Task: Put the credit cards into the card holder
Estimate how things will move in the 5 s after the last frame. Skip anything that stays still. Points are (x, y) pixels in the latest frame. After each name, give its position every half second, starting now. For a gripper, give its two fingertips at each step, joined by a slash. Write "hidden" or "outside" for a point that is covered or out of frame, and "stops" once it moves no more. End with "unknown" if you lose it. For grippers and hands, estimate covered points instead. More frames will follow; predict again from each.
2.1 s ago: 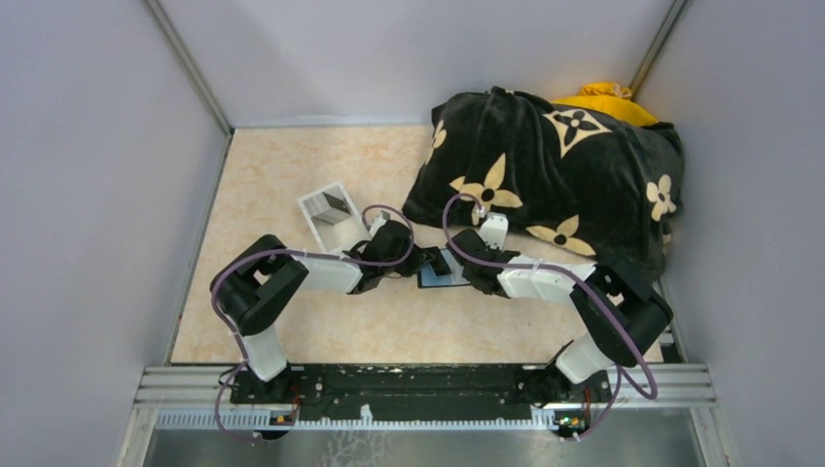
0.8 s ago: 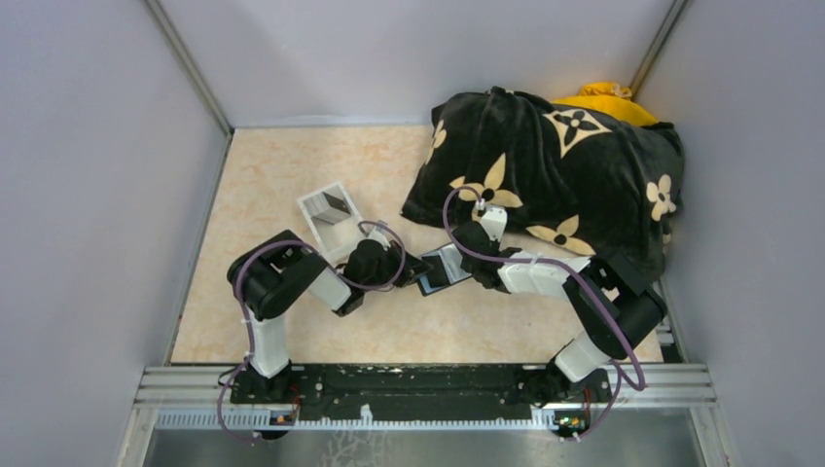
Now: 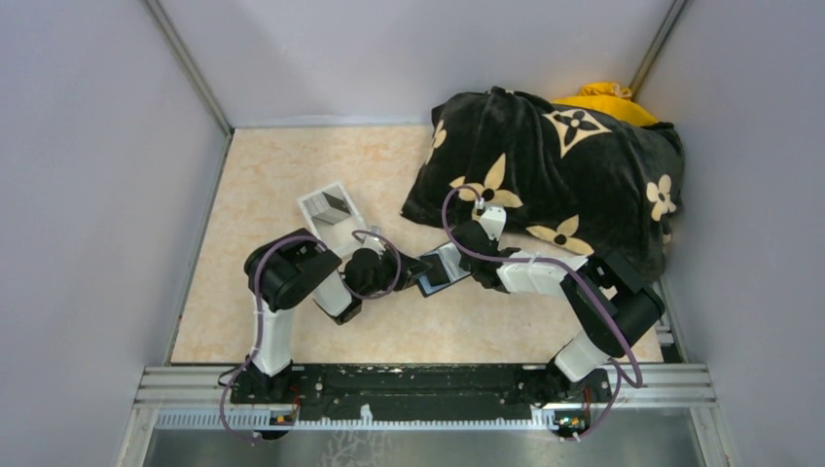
robot's left gripper: (432, 263)/(432, 263) (434, 261)/(434, 261) (432, 259)/(432, 259) (432, 258)/(432, 258) (438, 257)/(438, 257) (443, 257)/(443, 257) (444, 259)/(449, 255) (439, 262)/(447, 258) (434, 264)/(442, 261) (430, 266)/(439, 262) (424, 268)/(424, 268)

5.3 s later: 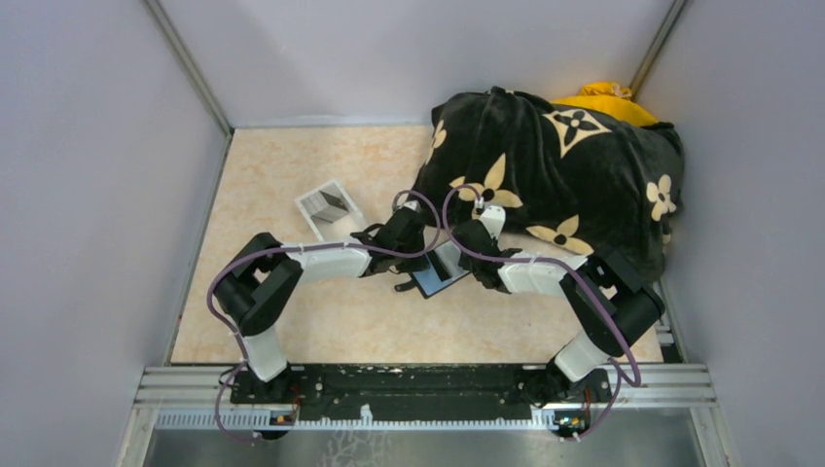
robot's left gripper: (428, 264)/(428, 264) (436, 267)/(436, 267) (443, 272)/(443, 272) (448, 273)/(448, 273) (451, 270)/(451, 270) (449, 268)/(449, 268) (432, 264)/(432, 264) (401, 236)/(407, 235) (347, 229)/(359, 220) (305, 235)/(320, 215) (286, 247)/(301, 221)
robot's right gripper: (467, 255)/(470, 256) (467, 255)/(470, 256) (467, 255)/(470, 256) (468, 255)/(470, 256) (468, 255)/(470, 256) (467, 255)/(470, 256) (465, 255)/(470, 256) (459, 261)/(478, 261) (428, 233)/(450, 229) (362, 204)/(380, 195) (327, 196)/(343, 186)

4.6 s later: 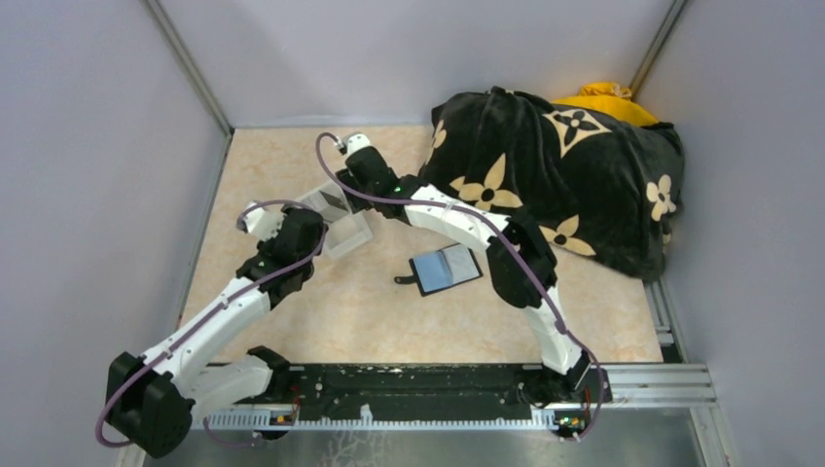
robot's right gripper: (351, 200)/(368, 191) (323, 199)/(339, 189) (316, 207)/(332, 197) (314, 202)/(329, 192) (315, 202)/(329, 193) (315, 203)/(325, 197) (315, 202)/(323, 198) (316, 200)/(322, 198) (317, 201)/(322, 198) (318, 197)/(321, 195) (333, 193)/(333, 192)

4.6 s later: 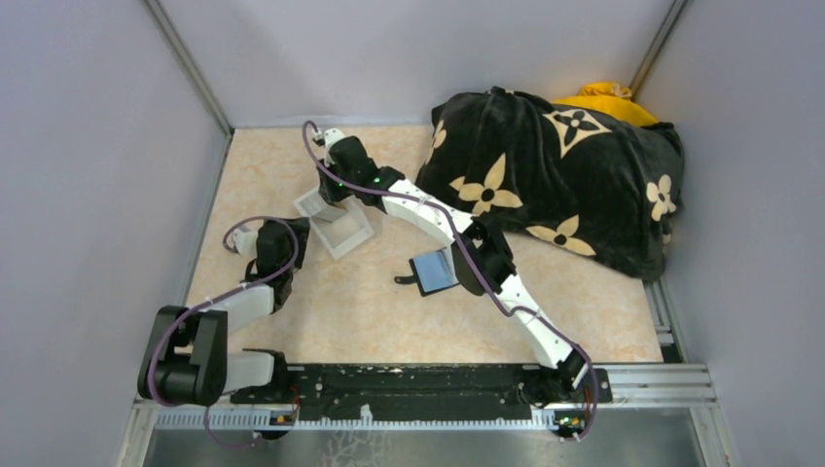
black credit card: (333, 199) (342, 194) (352, 190) (388, 226) (405, 265) (410, 270) (406, 271) (408, 269) (412, 259) (416, 249) (419, 248)
robot's left gripper: (299, 242)/(304, 217) (295, 244)/(301, 219) (295, 231)/(306, 208) (330, 219)/(344, 208) (381, 246)/(389, 245) (397, 256)/(401, 258) (404, 262)/(405, 263) (407, 267)/(407, 267) (407, 249)/(407, 249) (414, 243)/(414, 243) (416, 246)/(416, 246)
robot's right gripper: (318, 194)/(321, 193) (338, 193)/(339, 192) (350, 180)/(351, 180) (396, 221)/(397, 220) (410, 255)/(411, 255) (417, 253)/(418, 253) (413, 254)/(414, 254) (413, 252)/(413, 252) (422, 231)/(433, 230) (431, 239)/(439, 238) (426, 240)/(433, 240)

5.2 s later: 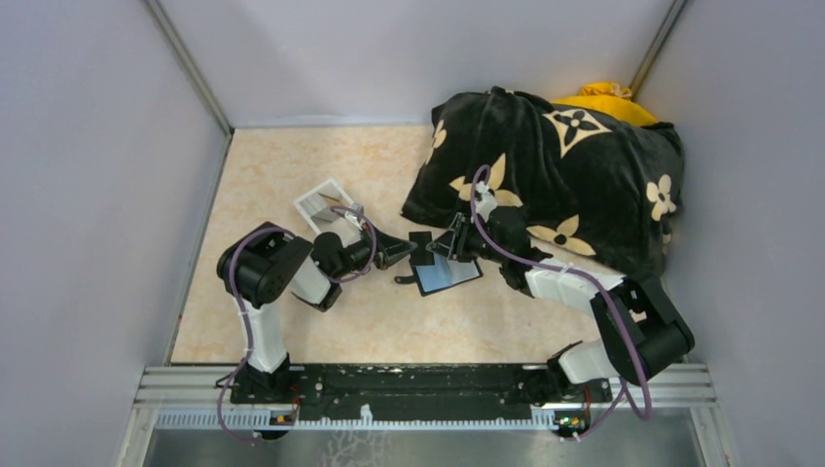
black credit card: (420, 249) (421, 249) (421, 249) (423, 248) (430, 248) (438, 248) (444, 254) (450, 261) stops
robot's left gripper: (417, 244)/(417, 244) (419, 244)/(419, 244) (419, 244)/(419, 244) (419, 244)/(419, 244) (423, 244)/(423, 244) (417, 254)/(418, 250) (429, 249)/(429, 249) (432, 260)/(432, 260) (426, 270)/(426, 270) stops
robot's right gripper: (428, 245)/(434, 245) (429, 246)/(435, 247) (431, 245)/(438, 246) (431, 248)/(437, 249) (429, 245)/(429, 245) (440, 245)/(441, 245) (451, 257)/(452, 257) stops

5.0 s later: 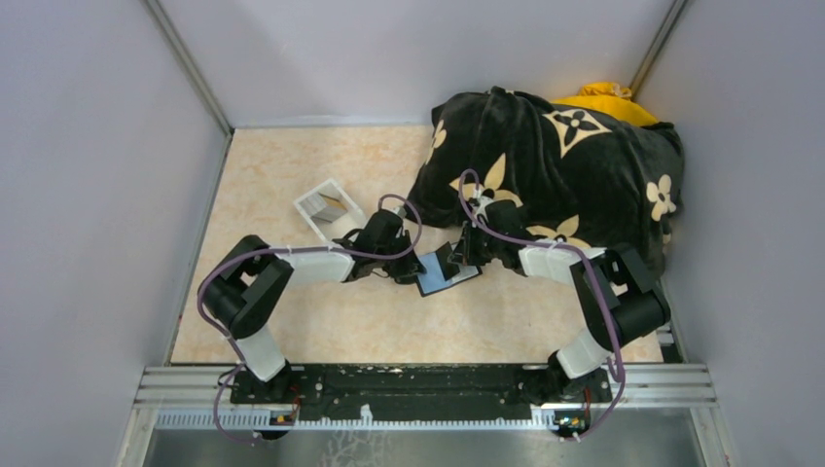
black card holder with blue sleeves: (446, 268) (446, 268) (446, 268) (447, 271) (449, 273) (450, 275) (453, 275) (457, 276) (459, 276) stops
black credit card: (447, 261) (447, 263) (446, 264) (444, 268) (442, 271) (442, 273) (446, 274) (449, 275) (451, 276) (456, 277) (459, 277)
robot's left gripper: (424, 269)/(424, 269) (426, 267)/(426, 267) (417, 267)/(417, 267) (408, 276)/(408, 276) (415, 272)/(415, 272) (416, 271)/(416, 271) (419, 272)/(419, 272) (425, 279)/(425, 279) stops
robot's right gripper: (449, 259)/(450, 259) (448, 262)/(449, 262) (447, 264)/(448, 265) (447, 267)/(448, 267) (447, 272)/(448, 272) (438, 272)/(447, 273) (446, 272)/(458, 272) (444, 275)/(459, 273) (436, 279)/(459, 273) (444, 278)/(469, 272) (440, 281)/(468, 273)

